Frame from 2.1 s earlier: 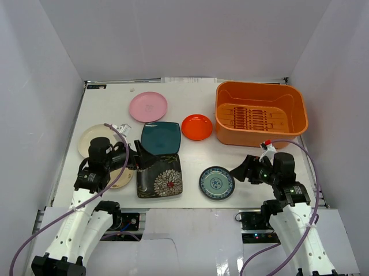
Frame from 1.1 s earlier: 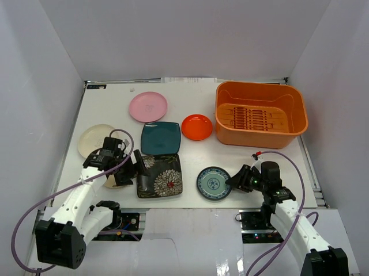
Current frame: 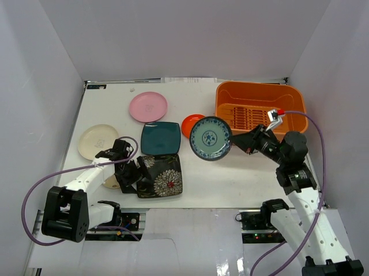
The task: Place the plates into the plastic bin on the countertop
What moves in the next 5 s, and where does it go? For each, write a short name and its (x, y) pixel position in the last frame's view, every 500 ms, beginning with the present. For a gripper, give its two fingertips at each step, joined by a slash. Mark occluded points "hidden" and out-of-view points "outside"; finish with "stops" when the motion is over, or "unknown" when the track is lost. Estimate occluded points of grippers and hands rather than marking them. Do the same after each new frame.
blue patterned round plate: (211, 139) (237, 112) (255, 117) (258, 122) (259, 122) (259, 122) (259, 122) (259, 122) hidden (270, 123) (273, 121)
black floral square plate: (159, 175) (163, 175) (171, 173) (178, 171) (176, 169) (182, 168) (193, 156) (243, 99) (256, 114) (248, 119) (244, 118)
robot's left gripper: (137, 191)/(152, 181) (144, 187)/(156, 177) (151, 183)/(157, 178) (160, 180)/(160, 180) (157, 176)/(157, 176) (164, 180)/(164, 180) (165, 166)/(172, 163) (142, 133)/(153, 127) (136, 147)/(145, 138) (145, 142)/(148, 140) (147, 143)/(147, 143)
robot's right gripper: (229, 136)/(229, 136) (263, 107)/(263, 107) (266, 117)/(272, 121) (236, 130)/(248, 133) (208, 176)/(217, 175) (199, 173)/(207, 172) (203, 158)/(204, 158) (266, 102)/(267, 102) (271, 116)/(271, 117) (260, 112)/(272, 123) (247, 106)/(260, 112)

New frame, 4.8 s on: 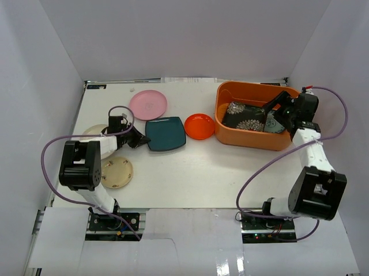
teal square plate: (165, 134) (166, 146) (171, 154) (181, 148) (208, 126) (243, 120) (253, 120) stops
pink round plate: (148, 105) (148, 105) (148, 105) (148, 105) (148, 105) (148, 105) (149, 105) (149, 107) (168, 121) (197, 109) (238, 100)
robot's left gripper: (148, 140)/(148, 140) (146, 149)/(146, 149) (153, 156)/(153, 156) (155, 159)/(155, 159) (147, 126)/(153, 119) (137, 125)/(145, 114) (137, 119)/(140, 115) (138, 122)/(138, 122) (156, 125)/(156, 125) (151, 140)/(160, 135) (101, 140)/(107, 126)
robot's right gripper: (264, 106)/(276, 116) (208, 149)/(219, 148) (192, 164)/(203, 164) (190, 152)/(190, 152) (244, 102)/(245, 102) (270, 114)/(271, 115) (264, 111)/(275, 123) (250, 112)/(262, 119) (195, 127)/(208, 124) (197, 125)/(199, 125) (270, 101)/(271, 101)

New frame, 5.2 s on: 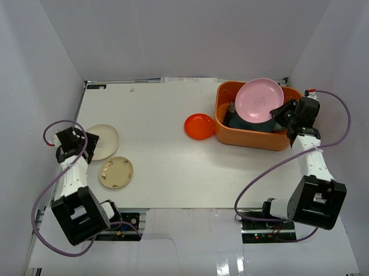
pink round plate: (259, 101) (254, 114) (253, 119) stops
large cream round plate: (99, 142) (99, 140) (104, 134) (139, 123) (179, 122) (236, 100) (245, 111) (235, 104) (249, 118) stops
robot's left gripper: (92, 153)/(97, 138) (89, 165)/(92, 151) (95, 152)/(95, 152) (135, 132)/(135, 132) (143, 138)/(153, 134) (145, 136)/(157, 140) (143, 137)/(156, 139) (130, 134)/(146, 133) (131, 135)/(147, 134) (127, 133)/(144, 131) (117, 132)/(135, 128)
robot's right gripper: (271, 111)/(273, 112) (263, 100)/(275, 110) (216, 119)/(229, 120) (178, 132)/(191, 126) (188, 122)/(190, 121) (262, 106)/(264, 107) (233, 102)/(246, 105) (209, 123)/(217, 120) (227, 110)/(240, 109) (185, 134)/(196, 124) (189, 136)/(191, 134)

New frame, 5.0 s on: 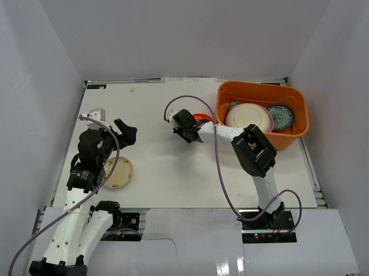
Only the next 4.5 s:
small orange plate: (200, 126) (199, 107) (248, 77) (255, 107) (257, 106) (257, 106) (257, 106) hidden (280, 112) (281, 111)
small tan floral plate: (116, 172) (116, 172) (116, 172) (116, 172) (116, 172) (119, 169) (153, 146) (248, 107) (259, 105) (260, 105)
robot's left gripper: (117, 132)/(135, 128) (113, 132)/(131, 127) (115, 132)/(133, 128) (117, 132)/(135, 128) (111, 117)/(129, 114) (114, 127)/(132, 123) (110, 131)/(128, 127) (118, 136)/(136, 132) (121, 136)/(139, 134) (129, 133)/(146, 134)
robot's right gripper: (189, 136)/(191, 134) (177, 110)/(177, 110) (236, 85)/(236, 85) (227, 109)/(243, 103) (151, 151)/(163, 147) (122, 171)/(129, 170) (170, 133)/(170, 133) (266, 110)/(266, 110) (264, 109)/(275, 120) (254, 109)/(267, 111)

